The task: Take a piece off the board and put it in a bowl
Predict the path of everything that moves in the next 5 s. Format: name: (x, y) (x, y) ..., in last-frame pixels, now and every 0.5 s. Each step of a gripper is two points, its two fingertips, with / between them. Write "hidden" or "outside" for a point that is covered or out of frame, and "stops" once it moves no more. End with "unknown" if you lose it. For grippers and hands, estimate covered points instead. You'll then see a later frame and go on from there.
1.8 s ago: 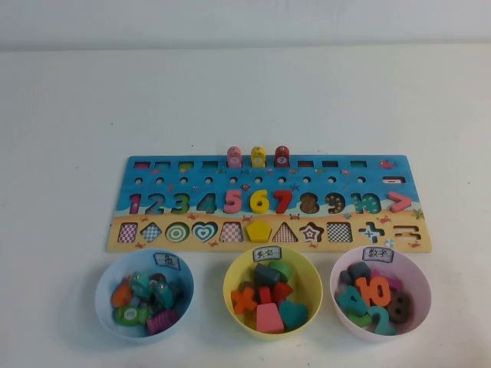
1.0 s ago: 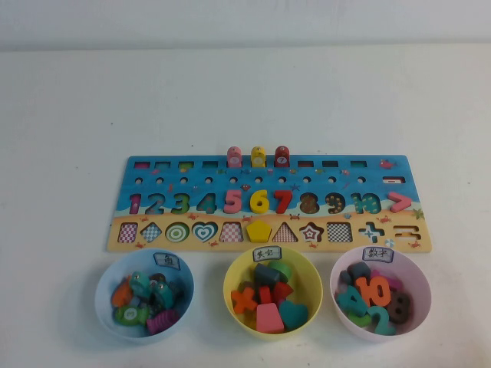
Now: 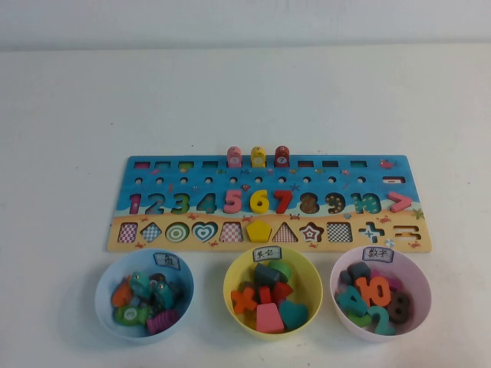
robot's right gripper: outside outside outside (455, 155)/(455, 155) (400, 183)/(412, 180) (385, 201)/(421, 198) (393, 196)/(427, 196) (386, 209)/(419, 208) (386, 205)/(413, 204) (390, 204)/(409, 204) (390, 204)/(409, 204)

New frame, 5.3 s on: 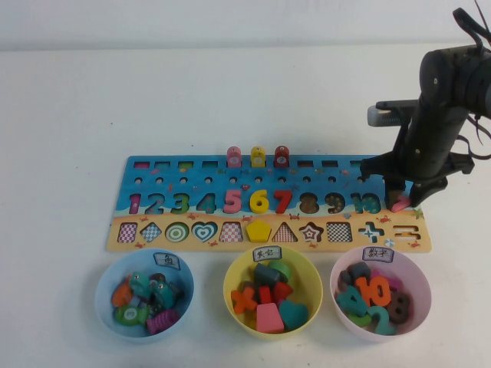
pink greater-than sign piece: (400, 202) (400, 202) (401, 196) (404, 182) (350, 202) (262, 287) (256, 312) stops
robot's right gripper: (390, 204)/(409, 204) (390, 204)/(410, 204) (391, 198)/(411, 198) (394, 184)/(414, 183) (326, 186)/(344, 180) (258, 281)/(272, 264) (239, 286)/(257, 269) (320, 240)/(320, 240) (430, 266)/(430, 266) outside outside

